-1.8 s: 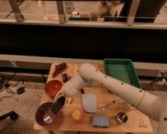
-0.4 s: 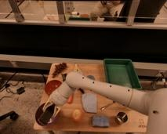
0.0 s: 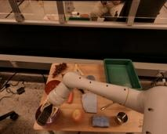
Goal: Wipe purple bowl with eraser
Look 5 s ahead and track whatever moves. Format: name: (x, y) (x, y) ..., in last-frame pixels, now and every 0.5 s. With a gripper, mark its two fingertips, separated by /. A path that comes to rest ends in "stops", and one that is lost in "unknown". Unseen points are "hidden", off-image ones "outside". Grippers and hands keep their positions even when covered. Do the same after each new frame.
black eraser: (45, 115) (47, 114) (45, 113) (42, 112) (39, 112) (37, 115) (35, 121) (38, 123) (46, 119) (48, 114) (40, 114)
robot's right gripper: (45, 113)/(42, 111) (47, 112)/(45, 110) (45, 112)/(43, 110) (40, 110)/(38, 109) (39, 110)/(36, 109) (36, 113)/(34, 112) (33, 121)/(30, 119) (37, 123)/(35, 122) (46, 117)/(43, 116) (48, 113)/(45, 112) (39, 112)/(37, 111)

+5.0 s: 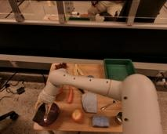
black eraser: (40, 114) (37, 117) (38, 121) (43, 122) (44, 115) (38, 114) (35, 120) (38, 124) (46, 117) (42, 116) (40, 115)
robot's right gripper: (39, 112)/(37, 111) (34, 115)/(32, 114) (36, 122)/(33, 121) (44, 122)/(41, 121) (47, 112)/(45, 111) (38, 112)/(36, 111) (32, 117)/(30, 116) (38, 125)/(35, 124) (46, 116)/(43, 115) (40, 113)/(38, 112) (41, 113)/(36, 111)

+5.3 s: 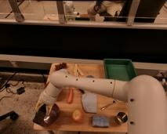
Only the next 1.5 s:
black eraser: (40, 115) (38, 114) (42, 115) (45, 117)
robot's right gripper: (44, 115)/(33, 110) (49, 116)/(29, 107) stops

